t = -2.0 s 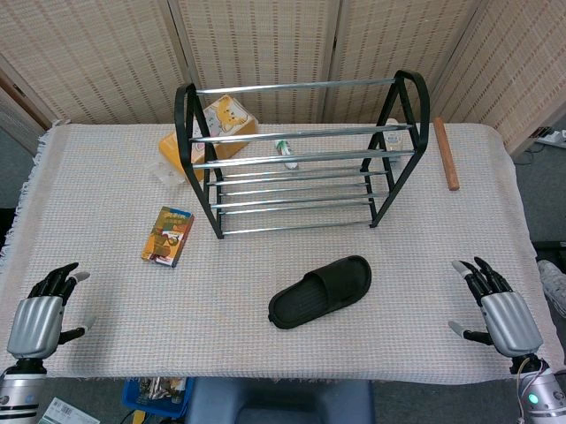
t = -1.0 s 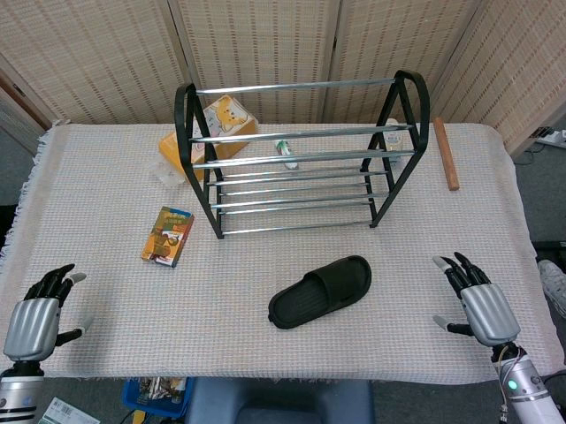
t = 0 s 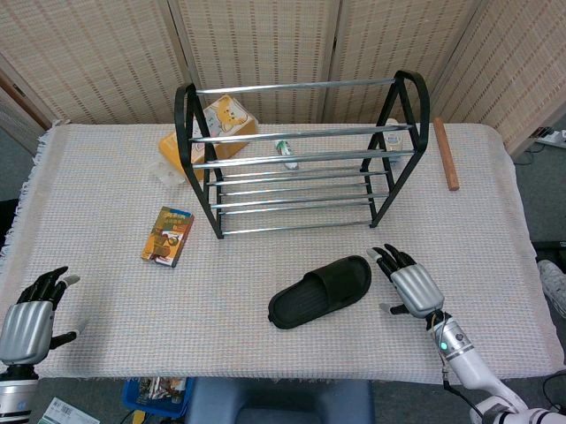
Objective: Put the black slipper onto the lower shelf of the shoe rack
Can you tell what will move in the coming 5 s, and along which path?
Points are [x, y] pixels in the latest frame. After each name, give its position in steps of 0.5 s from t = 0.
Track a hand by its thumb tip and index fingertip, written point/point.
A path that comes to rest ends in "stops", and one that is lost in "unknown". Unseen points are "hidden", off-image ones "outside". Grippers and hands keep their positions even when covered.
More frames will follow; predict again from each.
black slipper: [321, 291] [321, 291] [310, 296] [307, 297] [307, 297] [308, 296] [319, 287] [332, 276] [335, 272] [335, 272] [329, 278]
left robot hand: [87, 322]/[79, 277] [87, 321]/[79, 277] [85, 320]/[78, 277] [82, 322]/[75, 279] [77, 323]/[69, 280] [74, 328]/[66, 284] [80, 328]/[73, 284] [86, 327]/[79, 284] stops
right robot hand: [380, 305]/[367, 250] [366, 297]/[349, 245] [343, 277]/[326, 228] [326, 299]/[305, 251] [300, 331]/[270, 298] [294, 346]/[258, 324] [314, 346]/[278, 324] [341, 329]/[308, 302] [351, 303]/[319, 269] [351, 270]/[329, 241] [344, 266]/[323, 239]

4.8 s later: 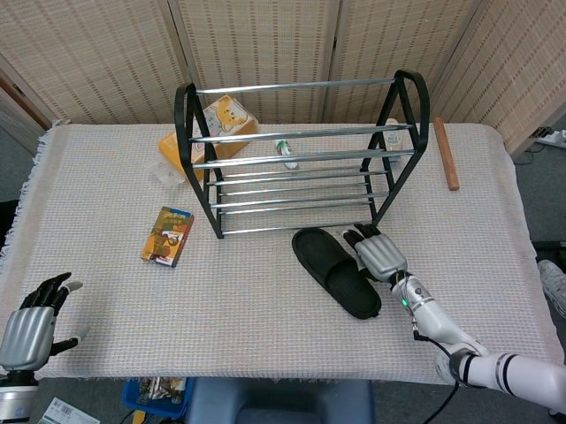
black slipper: [335, 272] [320, 286] [307, 299] [325, 302] [330, 303] [330, 303] [330, 303] [325, 269] [317, 242] [309, 223] [313, 209]
left robot hand: [88, 328]/[82, 284] [85, 327]/[79, 283] [82, 326]/[75, 283] [82, 325]/[76, 282] [83, 326]/[77, 283] [85, 327]/[78, 283] [80, 329]/[73, 284] [79, 327]/[73, 284] [78, 327]/[71, 284] stops
right robot hand: [356, 259]/[336, 230] [328, 278]/[304, 254] [304, 296]/[278, 273] [336, 312]/[313, 263] [370, 327]/[345, 273] [378, 326]/[354, 276] [365, 322]/[340, 276] [360, 294]/[345, 248] [346, 270]/[342, 225] [329, 252]/[333, 211] [328, 242]/[335, 202]

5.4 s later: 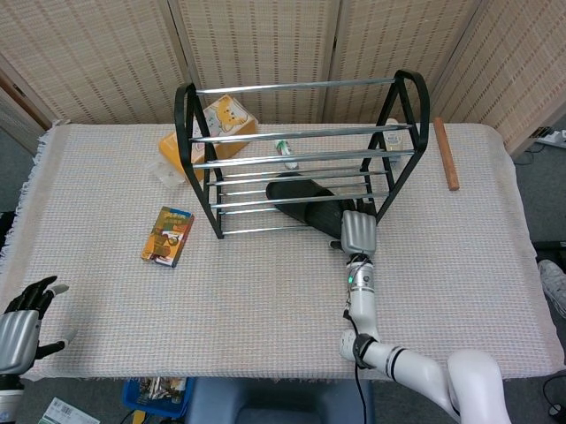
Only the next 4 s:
black slipper: [317, 205] [315, 210] [314, 210] [309, 210] [308, 209] [309, 209] [309, 209] [302, 204] [299, 202]
left robot hand: [75, 330]/[68, 287] [75, 332]/[69, 289] [76, 333]/[69, 289] [74, 334]/[68, 290] [73, 335]/[66, 291] [73, 336]/[65, 291] [73, 336]/[65, 292] [70, 336]/[63, 292] [66, 337]/[58, 293]
right robot hand: [329, 241]/[339, 201] [333, 247]/[341, 201] [339, 252]/[343, 204] [330, 257]/[331, 209] [313, 267]/[310, 218] [333, 269]/[328, 221] [343, 278]/[337, 229] [331, 282]/[324, 234] [327, 281]/[319, 233]

